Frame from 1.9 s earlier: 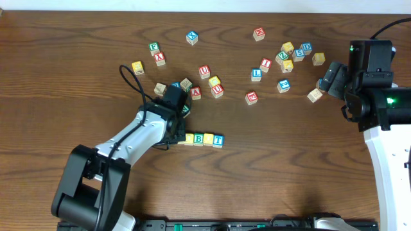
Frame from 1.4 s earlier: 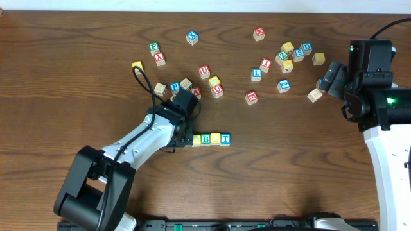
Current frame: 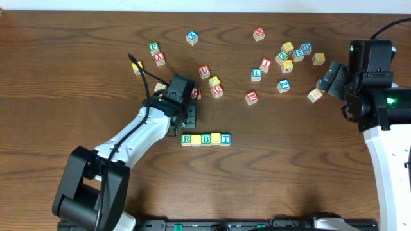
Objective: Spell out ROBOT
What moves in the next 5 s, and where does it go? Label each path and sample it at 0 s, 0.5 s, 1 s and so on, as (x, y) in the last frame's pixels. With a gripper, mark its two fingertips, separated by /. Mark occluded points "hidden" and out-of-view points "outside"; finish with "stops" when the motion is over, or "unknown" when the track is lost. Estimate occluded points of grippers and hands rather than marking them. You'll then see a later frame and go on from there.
robot's left gripper: (181, 120)/(182, 120) (206, 122)/(207, 122) (212, 126)/(213, 126) (215, 126)/(216, 126) (218, 127)/(219, 128) (217, 129)/(217, 129) (215, 131)/(216, 131) (215, 131)/(216, 131) (215, 131)/(216, 131) (212, 123)/(213, 123) (192, 100)/(193, 100)

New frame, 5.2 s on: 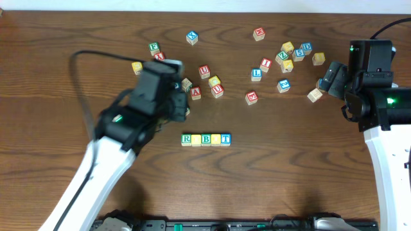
robot's left gripper: (176, 95)/(180, 96) (136, 96)/(173, 99) (135, 96)/(173, 99) (126, 108)/(165, 112) (103, 122)/(138, 120) (83, 122)/(119, 119) (99, 135)/(130, 128) stops
robot's right gripper: (334, 74)/(373, 89) (334, 74)/(373, 89) (334, 74)/(373, 89) (334, 74)/(373, 89) (334, 74)/(373, 89) (334, 74)/(373, 89) (334, 74)/(373, 89) (334, 74)/(373, 89) (334, 74)/(373, 89) (341, 45)/(379, 63) (326, 94)/(366, 97)

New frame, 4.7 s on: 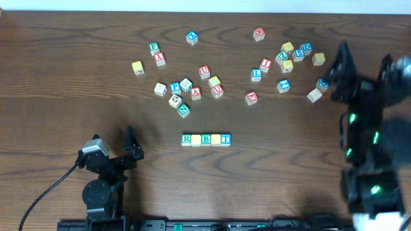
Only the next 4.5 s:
robot's right gripper: (342, 44)/(381, 56) (321, 108)/(365, 109) (315, 120)/(356, 122) (301, 130)/(337, 131) stops

